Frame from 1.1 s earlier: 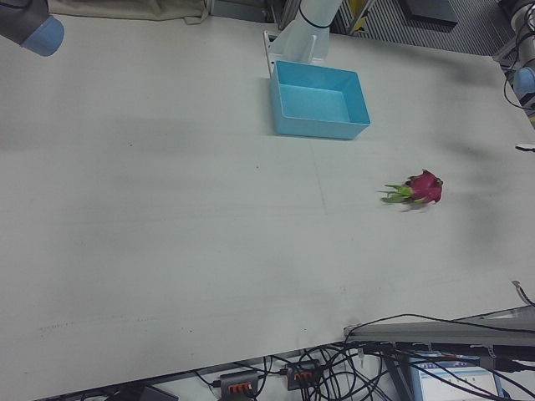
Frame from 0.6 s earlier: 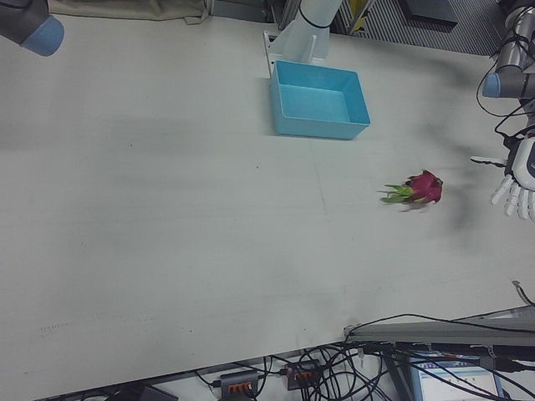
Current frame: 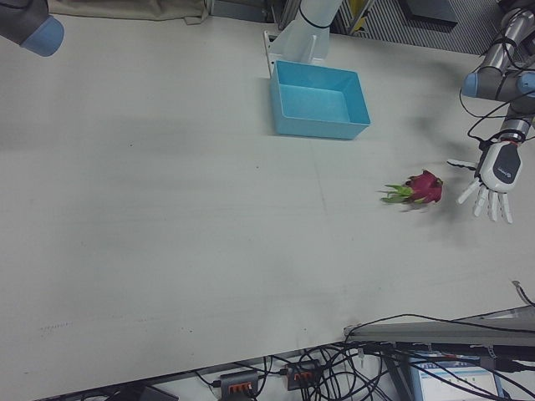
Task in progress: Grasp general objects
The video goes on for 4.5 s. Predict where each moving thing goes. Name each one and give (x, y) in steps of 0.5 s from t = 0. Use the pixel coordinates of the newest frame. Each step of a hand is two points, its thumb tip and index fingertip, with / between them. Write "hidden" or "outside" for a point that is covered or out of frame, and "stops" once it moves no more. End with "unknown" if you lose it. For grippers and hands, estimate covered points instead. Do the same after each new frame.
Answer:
pink dragon fruit: (417, 189) (417, 188) (416, 187) (414, 186) (409, 170) (401, 148) (394, 125) (378, 102) (361, 79) (344, 82)
white robot hand: (447, 161)/(459, 202) (430, 165)/(436, 206) (418, 167)/(421, 207) (418, 165)/(419, 205) (417, 151)/(412, 189) (415, 132)/(403, 168) (414, 112)/(393, 146) (398, 91)/(374, 123) (383, 70)/(355, 99) (378, 54)/(337, 93)

